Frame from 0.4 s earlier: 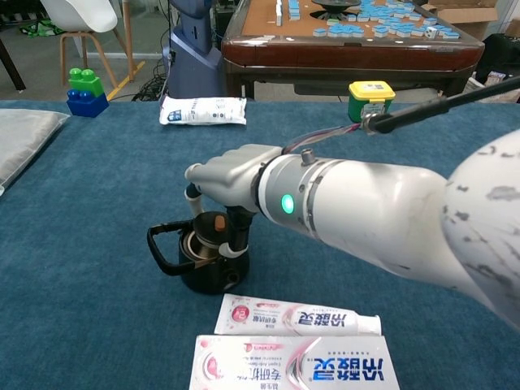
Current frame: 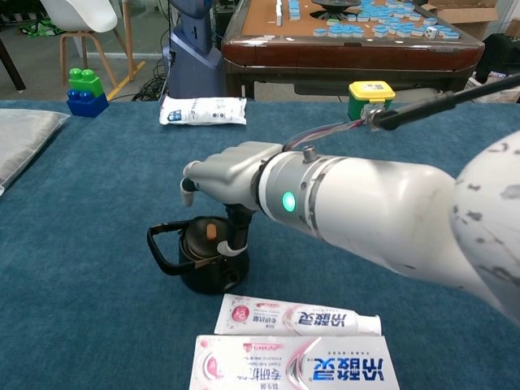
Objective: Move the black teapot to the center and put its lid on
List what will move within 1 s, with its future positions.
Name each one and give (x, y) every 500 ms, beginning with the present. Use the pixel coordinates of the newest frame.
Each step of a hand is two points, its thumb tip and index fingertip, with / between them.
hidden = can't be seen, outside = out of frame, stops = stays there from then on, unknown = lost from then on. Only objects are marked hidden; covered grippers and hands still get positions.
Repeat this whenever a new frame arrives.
silver robot hand: (221, 247)/(188, 202) (223, 240)/(182, 182) (320, 184)/(279, 131)

